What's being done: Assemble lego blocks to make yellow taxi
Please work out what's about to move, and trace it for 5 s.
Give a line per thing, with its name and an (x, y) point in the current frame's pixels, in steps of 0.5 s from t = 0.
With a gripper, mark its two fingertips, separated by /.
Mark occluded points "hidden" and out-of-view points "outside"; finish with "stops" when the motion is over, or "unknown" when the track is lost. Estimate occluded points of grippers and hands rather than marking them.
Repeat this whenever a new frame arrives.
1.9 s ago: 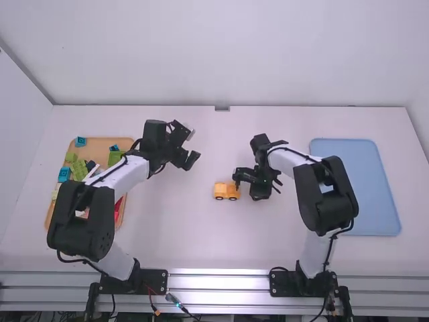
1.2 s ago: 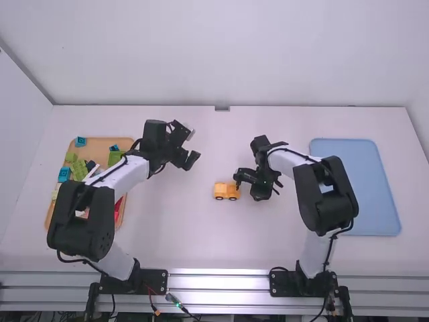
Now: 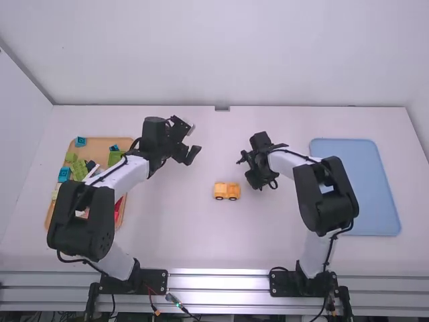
robot's left gripper: (180, 133)/(200, 148) (180, 133)/(200, 148) (180, 133)/(200, 148) (180, 133)/(200, 147) (180, 133)/(200, 148) (180, 133)/(200, 147) (180, 133)/(200, 148) (181, 130)/(200, 146) (181, 132)/(201, 146) (204, 142)/(212, 166) (220, 162)/(218, 188)
robot's right gripper: (253, 184)/(259, 181) (256, 183)/(261, 188) (257, 183)/(259, 190) (258, 177)/(263, 195) (257, 174)/(264, 197) (253, 155)/(270, 177) (244, 155)/(262, 152) (248, 134)/(262, 114) (241, 127)/(256, 106) (256, 163)/(254, 138) (257, 182)/(253, 156)

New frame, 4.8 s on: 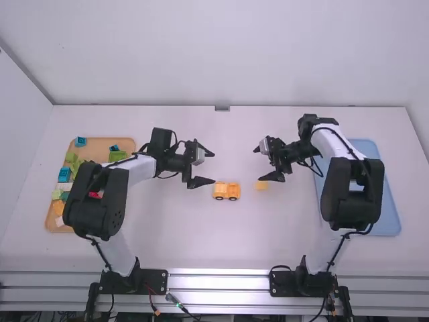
small yellow lego brick: (261, 185) (261, 185) (261, 185) (261, 186) (261, 186) (260, 184) (260, 182) (247, 181) (236, 185) (234, 187) (233, 187)
robot's left gripper: (215, 156)/(215, 181) (232, 170)/(227, 197) (231, 170)/(228, 197) (231, 170)/(228, 197) (231, 170)/(228, 197) (231, 170)/(228, 197) (229, 173)/(226, 198) (226, 175)/(226, 201) (225, 178)/(226, 202) (226, 183)/(226, 197) (225, 183)/(225, 201)
robot's right gripper: (259, 179)/(254, 153) (256, 191)/(253, 167) (259, 197)/(259, 174) (260, 201)/(257, 183) (259, 196)/(258, 180) (259, 192)/(258, 185) (258, 189)/(258, 183) (243, 182)/(244, 174) (233, 191)/(233, 183) stops

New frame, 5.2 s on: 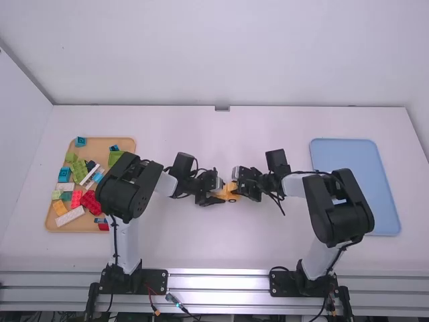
robot's right gripper: (231, 191)/(232, 183) (232, 192)/(232, 185) (230, 196)/(230, 188) (230, 196)/(230, 188) (231, 195)/(231, 188) (231, 199)/(231, 184) (233, 187)/(233, 187) stops

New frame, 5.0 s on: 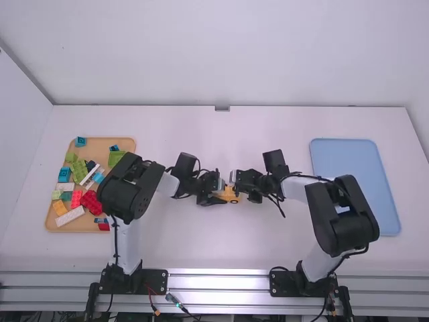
robot's left gripper: (227, 187)/(227, 202) (227, 187)/(227, 202) (227, 181)/(227, 206) (214, 169)/(218, 192) (151, 159)/(169, 178) (72, 190)/(101, 176) (40, 209)/(64, 188) (50, 212)/(66, 201) (52, 211)/(66, 202) stops
robot's right gripper: (233, 189)/(233, 189) (234, 180)/(234, 180) (245, 183)/(251, 159) (246, 182)/(253, 158) (246, 175)/(253, 151) (246, 163)/(256, 139) (246, 161)/(256, 137) (248, 156)/(258, 134) stops

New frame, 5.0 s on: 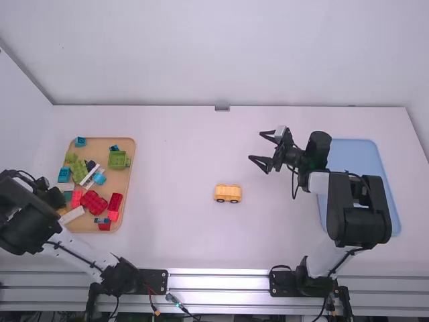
long yellow lego brick: (60, 208) (61, 207) hidden (162, 162) (196, 182) (196, 185) (197, 189) (197, 190) stops
robot's left gripper: (56, 211)/(64, 206) (58, 206)/(65, 201) (69, 178)/(76, 175) (156, 162)/(161, 167) (196, 180)/(196, 187) (197, 185)/(196, 192) (196, 189)/(196, 195) (203, 189)/(202, 195) (200, 188)/(199, 200) (201, 183)/(197, 208) (190, 166)/(191, 192)
robot's right gripper: (249, 156)/(260, 134) (249, 156)/(260, 134) (249, 157)/(259, 135) (250, 159)/(258, 136) (256, 161)/(265, 138) (254, 166)/(270, 145) (253, 164)/(271, 142) (253, 164)/(272, 142) (253, 163)/(272, 142) (253, 164)/(272, 142) (250, 167)/(268, 145)

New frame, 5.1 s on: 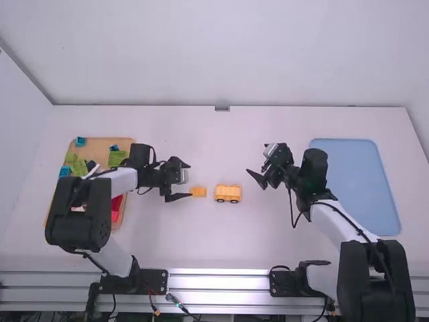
robot's left gripper: (191, 168)/(192, 194) (193, 174)/(195, 199) (197, 175)/(198, 199) (200, 176)/(200, 200) (200, 176)/(200, 200) (200, 176)/(200, 200) (200, 176)/(200, 201) (204, 180)/(203, 200) (202, 184)/(202, 200) (202, 185)/(202, 198) (195, 181)/(196, 196)
robot's right gripper: (247, 169)/(264, 146) (240, 183)/(251, 158) (236, 194)/(242, 169) (235, 202)/(240, 177) (226, 202)/(229, 178) (226, 203)/(230, 179) (227, 202)/(229, 187) (227, 199)/(228, 184) stops

